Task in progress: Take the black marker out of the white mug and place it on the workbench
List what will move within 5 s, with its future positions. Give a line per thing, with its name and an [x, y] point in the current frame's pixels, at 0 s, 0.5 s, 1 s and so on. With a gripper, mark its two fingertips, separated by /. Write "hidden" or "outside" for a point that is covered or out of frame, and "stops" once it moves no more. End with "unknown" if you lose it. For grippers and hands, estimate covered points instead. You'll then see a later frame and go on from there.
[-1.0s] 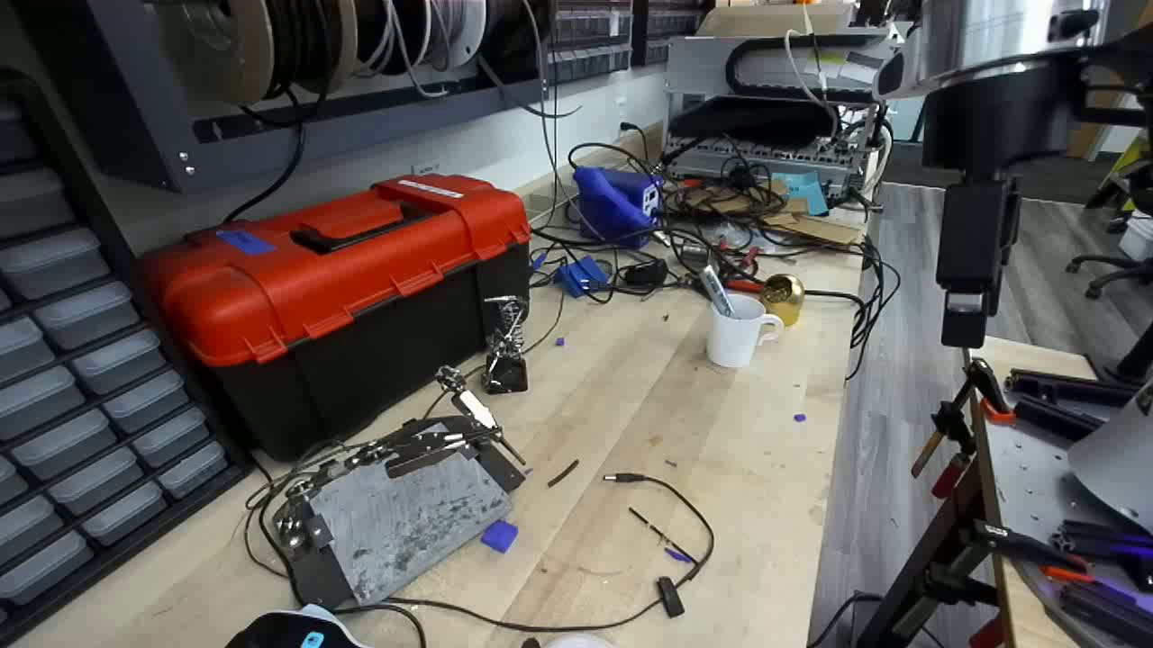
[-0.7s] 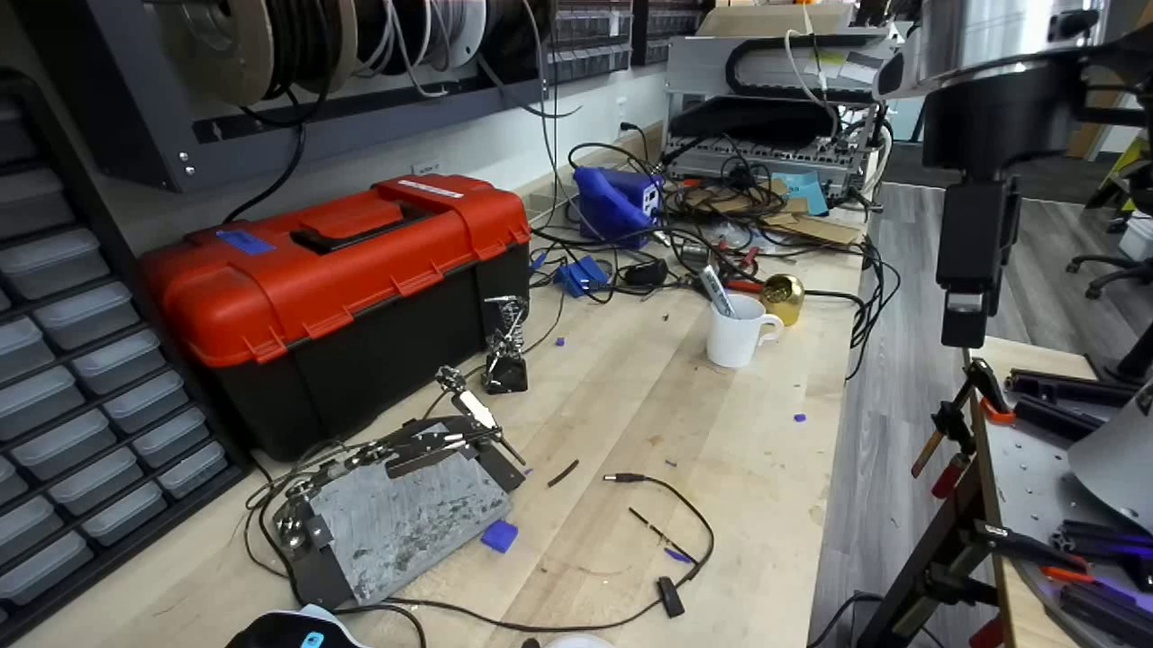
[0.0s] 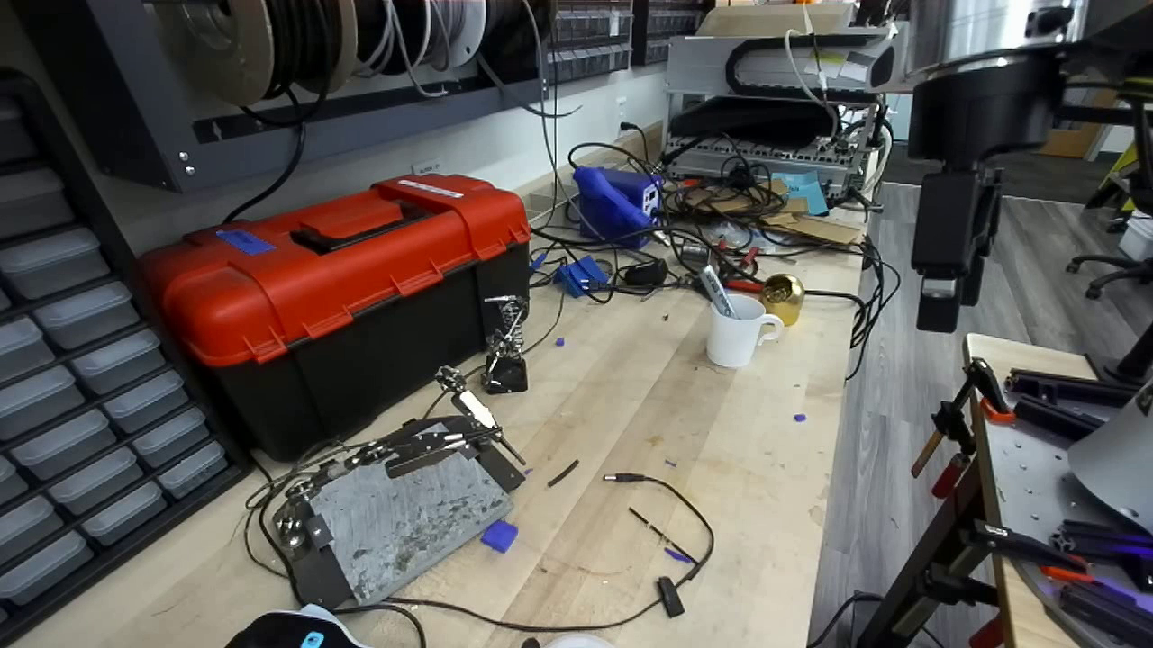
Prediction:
gripper: [956, 304]/[936, 328] [886, 247]/[853, 264] [852, 187]/[813, 201] [805, 188]/[761, 199] [793, 195]/[749, 207] [782, 199]/[740, 216] [768, 208]/[728, 227] [740, 219]/[700, 236] [721, 227]/[681, 244] [718, 247]/[678, 265] [723, 254]/[683, 274]

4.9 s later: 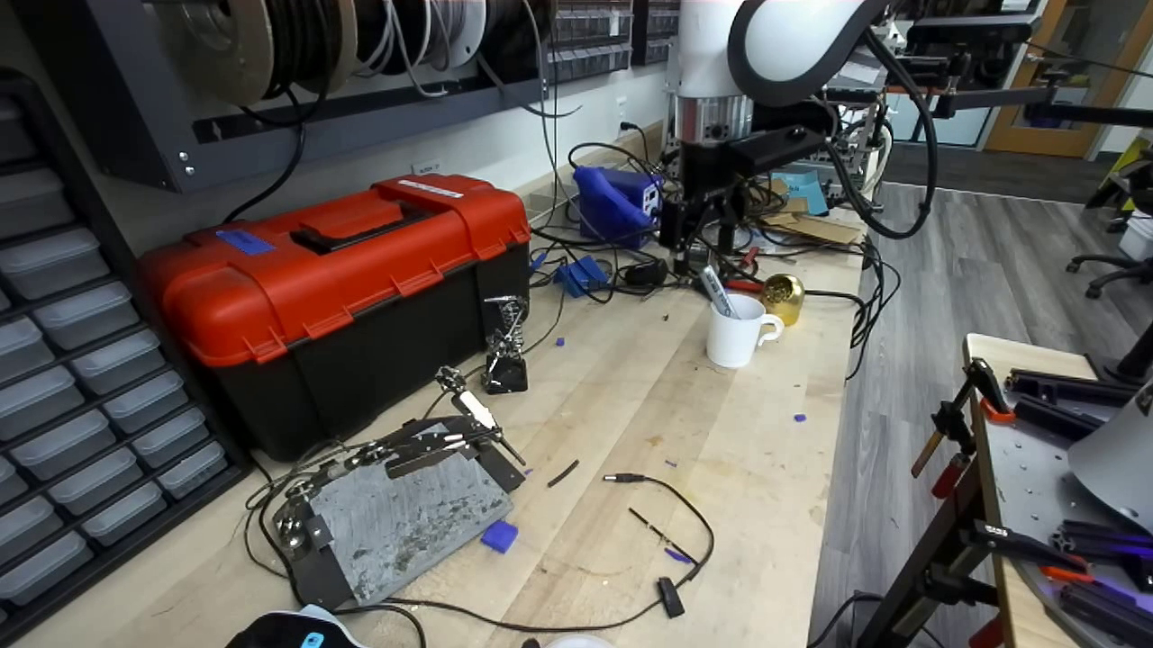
black and gray marker: [726, 310] [726, 310] [726, 310] [727, 310] [736, 303] [750, 291] [767, 241] [769, 226] [735, 259] [707, 294] [684, 328]
gripper: [722, 254]/[683, 273] [728, 264]/[691, 286] [727, 276]/[697, 296] [717, 286]/[706, 294] [717, 287]/[711, 291] [735, 261]/[729, 264] [754, 214]/[748, 217] [750, 190]/[744, 194] [714, 224]/[709, 229] [678, 268]/[672, 273] [664, 304]/[659, 310]

